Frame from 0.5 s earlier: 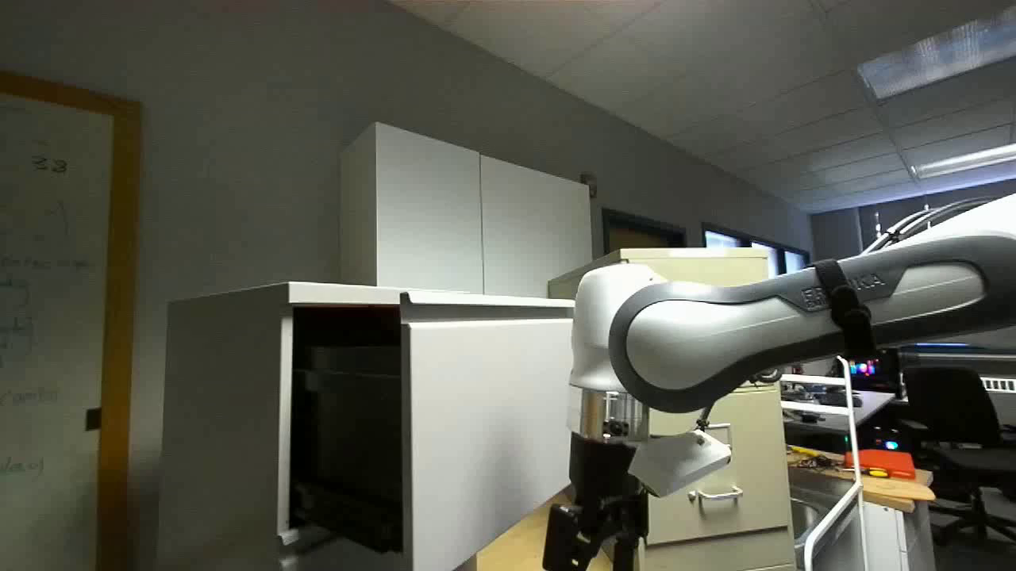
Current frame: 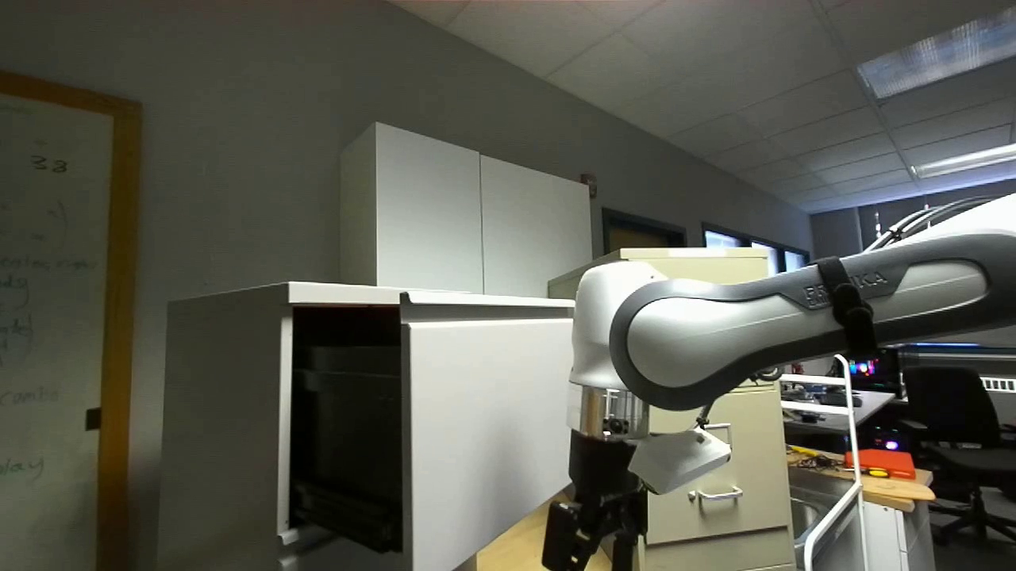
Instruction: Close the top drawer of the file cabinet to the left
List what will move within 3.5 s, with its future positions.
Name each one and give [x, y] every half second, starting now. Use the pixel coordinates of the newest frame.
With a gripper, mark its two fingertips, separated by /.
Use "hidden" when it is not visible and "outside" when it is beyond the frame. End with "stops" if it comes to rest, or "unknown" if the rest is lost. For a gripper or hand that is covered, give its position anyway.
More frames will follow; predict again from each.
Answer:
white file cabinet drawer: [438, 425] [438, 425] [438, 425] [438, 425] [438, 425] [434, 424] [416, 420] [402, 417]
black robot gripper: [564, 569]/[622, 569] [564, 569]/[622, 569] [563, 562]/[619, 562] [557, 510]/[596, 503] [543, 445]/[564, 439] [508, 381]/[515, 384] [467, 368]/[473, 370] [443, 366]/[449, 368]

